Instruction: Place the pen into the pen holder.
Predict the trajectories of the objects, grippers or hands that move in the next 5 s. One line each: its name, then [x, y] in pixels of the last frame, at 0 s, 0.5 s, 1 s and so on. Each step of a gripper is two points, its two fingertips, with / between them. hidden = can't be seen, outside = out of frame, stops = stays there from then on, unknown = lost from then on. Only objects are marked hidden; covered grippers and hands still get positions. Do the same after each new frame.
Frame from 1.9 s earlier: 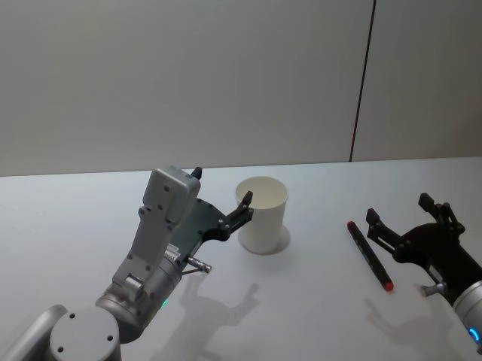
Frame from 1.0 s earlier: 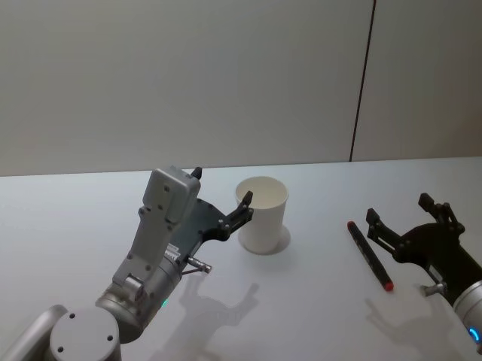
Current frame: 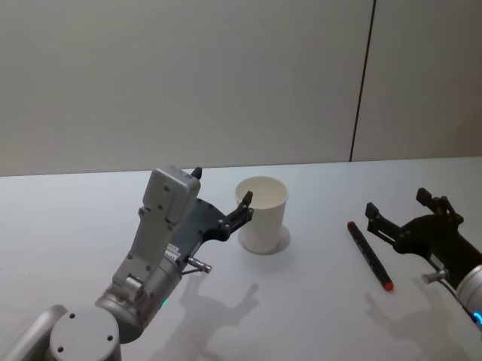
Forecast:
robot's right gripper: [369, 210]/[418, 194] [366, 208]/[412, 193] [366, 212]/[409, 199] [360, 218]/[401, 207] [349, 229]/[389, 219] [341, 233]/[381, 225] [341, 232]/[380, 224] [340, 236]/[378, 226] [338, 239]/[376, 228] [341, 237]/[376, 226] [349, 235]/[367, 229]

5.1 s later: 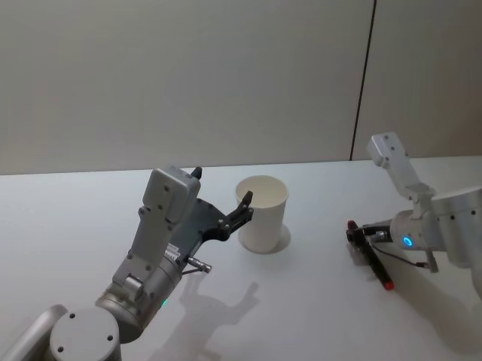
black marker with red ends: [370, 256] [372, 254] [371, 247] [371, 228] [370, 208] [358, 189] [347, 170] [329, 156] [308, 145] [291, 136] [276, 130]
robot's right gripper: [350, 235]/[365, 231] [351, 237]/[358, 235] [350, 229]/[357, 226] [351, 207]/[359, 204] [352, 183]/[359, 180] [345, 161]/[353, 158] [334, 141]/[342, 137] [315, 129]/[323, 125] [296, 120]/[304, 116] [280, 107]/[288, 103] [266, 101]/[274, 97]

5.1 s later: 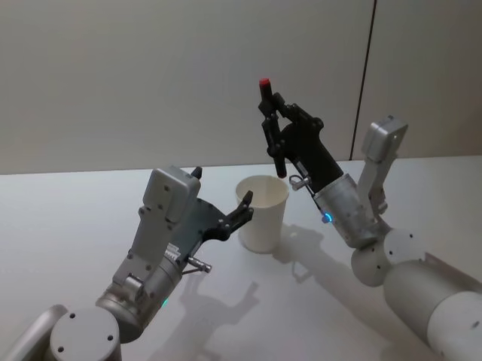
black marker with red ends: [273, 129] [270, 135] [266, 185] [256, 204] [252, 208] stops
robot's right gripper: [264, 102]/[272, 98] [261, 108]/[269, 104] [259, 113]/[274, 105] [250, 121]/[284, 104] [253, 130]/[292, 112] [275, 138]/[315, 122] [301, 154]/[342, 137] [324, 174]/[367, 156] [346, 200]/[390, 183] [361, 221]/[405, 205] [365, 228]/[410, 212]

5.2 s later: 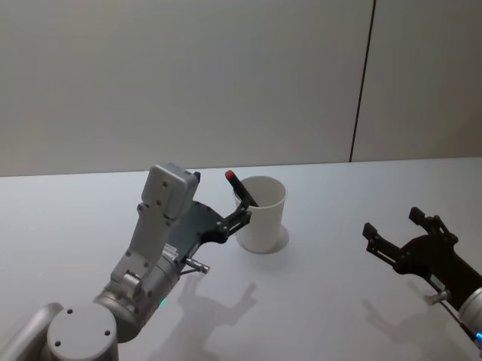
robot's left gripper: [197, 178]/[244, 201] [183, 192]/[229, 215] [162, 208]/[206, 231] [144, 221]/[188, 242] [128, 230]/[172, 247] [108, 252]/[155, 265] [93, 274]/[141, 284] [91, 283]/[140, 290] [95, 285]/[141, 290] [106, 290]/[132, 292] [116, 296]/[123, 297]

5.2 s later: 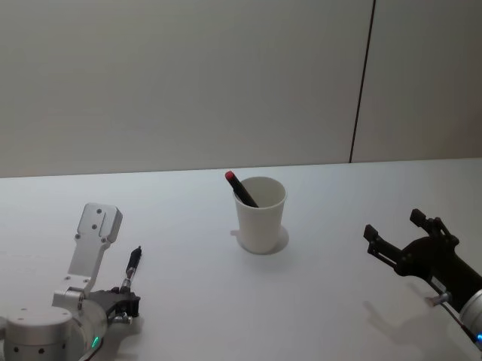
clear pen with black grip: [127, 281] [129, 269] [134, 231] [149, 194] [178, 166] [223, 166] [268, 182] [296, 190] [310, 196] [313, 197] [315, 198]
robot's left gripper: [116, 297]/[123, 298] [116, 286]/[123, 287] [121, 252]/[128, 253] [133, 213]/[140, 214] [159, 188]/[165, 191] [201, 189]/[207, 193] [243, 201]/[248, 207] [269, 210]/[274, 216] [282, 217]/[287, 223] [286, 219]/[291, 225] [287, 220]/[292, 226]

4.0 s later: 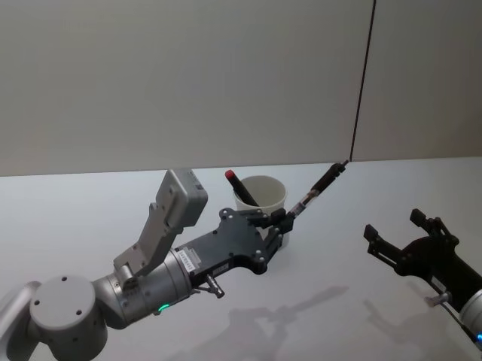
robot's right gripper: [367, 231]/[411, 215] [367, 231]/[411, 214] [371, 228]/[414, 212] [376, 219]/[414, 206] [366, 208]/[397, 200] [343, 195]/[371, 193] [323, 185]/[349, 187] [309, 178]/[334, 182] [301, 175]/[325, 180] [303, 175]/[314, 178] [308, 176]/[312, 178]

